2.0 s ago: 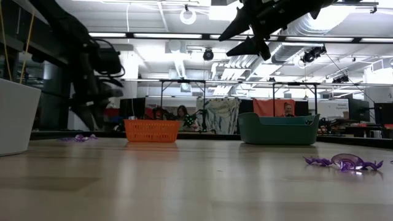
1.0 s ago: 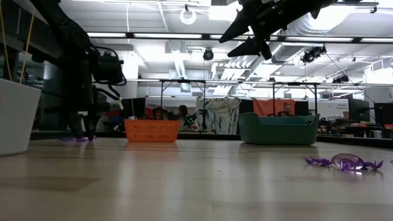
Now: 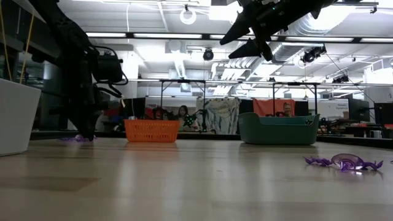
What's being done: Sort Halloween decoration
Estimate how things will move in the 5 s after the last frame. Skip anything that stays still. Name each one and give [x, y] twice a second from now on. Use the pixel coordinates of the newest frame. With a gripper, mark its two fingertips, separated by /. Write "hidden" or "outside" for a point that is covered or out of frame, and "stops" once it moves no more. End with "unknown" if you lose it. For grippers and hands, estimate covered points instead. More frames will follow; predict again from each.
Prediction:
small purple toy spider: [88, 139] [123, 79] hidden [194, 21] [284, 18] hidden hidden hidden hidden hidden hidden
robot's left gripper: [88, 141]/[88, 141] [124, 79]/[124, 79] [159, 5]/[159, 5] [181, 19]/[181, 19] [280, 24]/[280, 24] outside outside [365, 69]/[378, 60] [234, 53]/[236, 47] [171, 6]/outside [156, 0]/outside
robot's right gripper: [220, 44]/[228, 57] [219, 41]/[227, 54] [211, 8]/[214, 24] outside outside outside outside outside outside outside/[243, 2] outside/[283, 14]

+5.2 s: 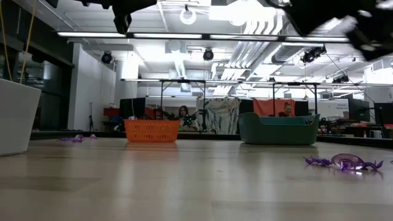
translucent purple ring: hidden hidden hidden hidden hidden hidden hidden [257, 75] [183, 46] [173, 24] [171, 14]
robot's left gripper: [156, 1]/outside [157, 3]/outside [153, 15]/[152, 6] [151, 18]/[150, 9] [151, 19]/[150, 11] [151, 19]/[150, 11] [150, 21]/[149, 13] [149, 23]/[148, 15] [152, 24]/[152, 15] [159, 1]/outside [157, 1]/outside
robot's right gripper: outside/[372, 39] outside outside outside outside outside outside [242, 63]/[242, 63] [178, 47]/[178, 47] [174, 15]/[174, 15] [173, 7]/[173, 7]

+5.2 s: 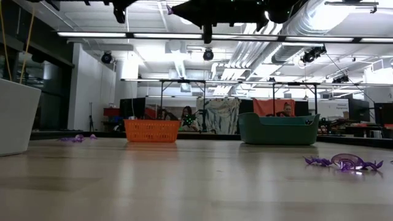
translucent purple ring: [171, 10] [167, 49] [162, 87] [159, 118] hidden hidden hidden hidden hidden hidden hidden
robot's right gripper: [173, 10]/[173, 10] [160, 55]/[160, 55] [159, 112]/[159, 112] [157, 113]/[163, 117] [167, 86]/[175, 93] [210, 63]/[215, 78] [313, 44]/[311, 69] [375, 125]/[384, 139] [351, 140]/[362, 144] [344, 143]/[349, 144] [349, 170]/[354, 170]

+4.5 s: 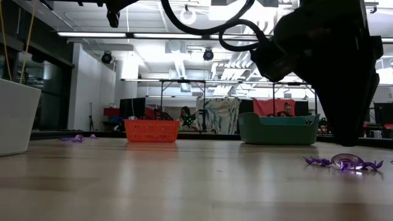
translucent purple ring: [348, 162] [350, 165] [349, 137] [320, 87] [264, 61] [225, 31] [202, 12] [202, 12] [201, 15] [166, 61] hidden
robot's left gripper: outside outside outside outside outside outside outside [160, 13]/[160, 13] [159, 13]/[159, 13] outside outside
robot's right gripper: [344, 143]/[349, 144] [349, 170]/[354, 170] [357, 142]/[357, 142] [325, 84]/[325, 84] [247, 57]/[247, 57] [209, 19]/[209, 19] [202, 13]/[202, 13] [202, 12]/[202, 12] [202, 12]/[202, 12] [163, 55]/[163, 55] [157, 112]/[157, 112]

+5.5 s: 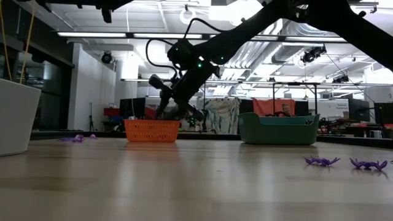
robot's left gripper: outside outside outside outside outside outside [168, 6]/[168, 6] [162, 39]/[162, 39] [99, 112]/[108, 111] [88, 130]/[99, 131] [89, 133]/[97, 134]
robot's right gripper: [156, 117]/[161, 121] [155, 88]/[166, 97] [199, 65]/[206, 77] [201, 0]/[202, 14] [198, 8]/[198, 8] [198, 5]/[198, 5] [198, 9]/[198, 9] [206, 13]/[206, 13] [210, 26]/[210, 26] [214, 39]/[214, 39] [217, 45]/[217, 45]

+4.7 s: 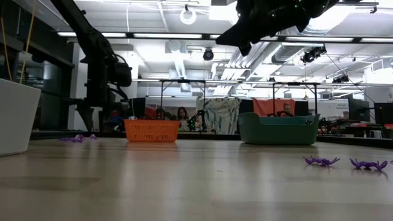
translucent purple ring: [93, 137] [93, 137] [93, 137] [93, 137] [99, 127] [114, 101] [130, 75] hidden hidden [173, 26] hidden
robot's left gripper: [90, 130]/[100, 131] [88, 136]/[96, 138] [89, 133]/[97, 135] [89, 133]/[98, 135] [91, 135]/[95, 135] [100, 129]/[100, 129] [130, 76]/[130, 76] outside outside [169, 51]/[169, 51] [148, 122]/[148, 122]
robot's right gripper: [216, 42]/[216, 42] [218, 46]/[218, 46] [219, 45]/[219, 45] [220, 48]/[220, 48] [221, 48]/[221, 48] [221, 48]/[221, 48] [216, 40]/[216, 40] outside outside outside [210, 8]/[210, 8]

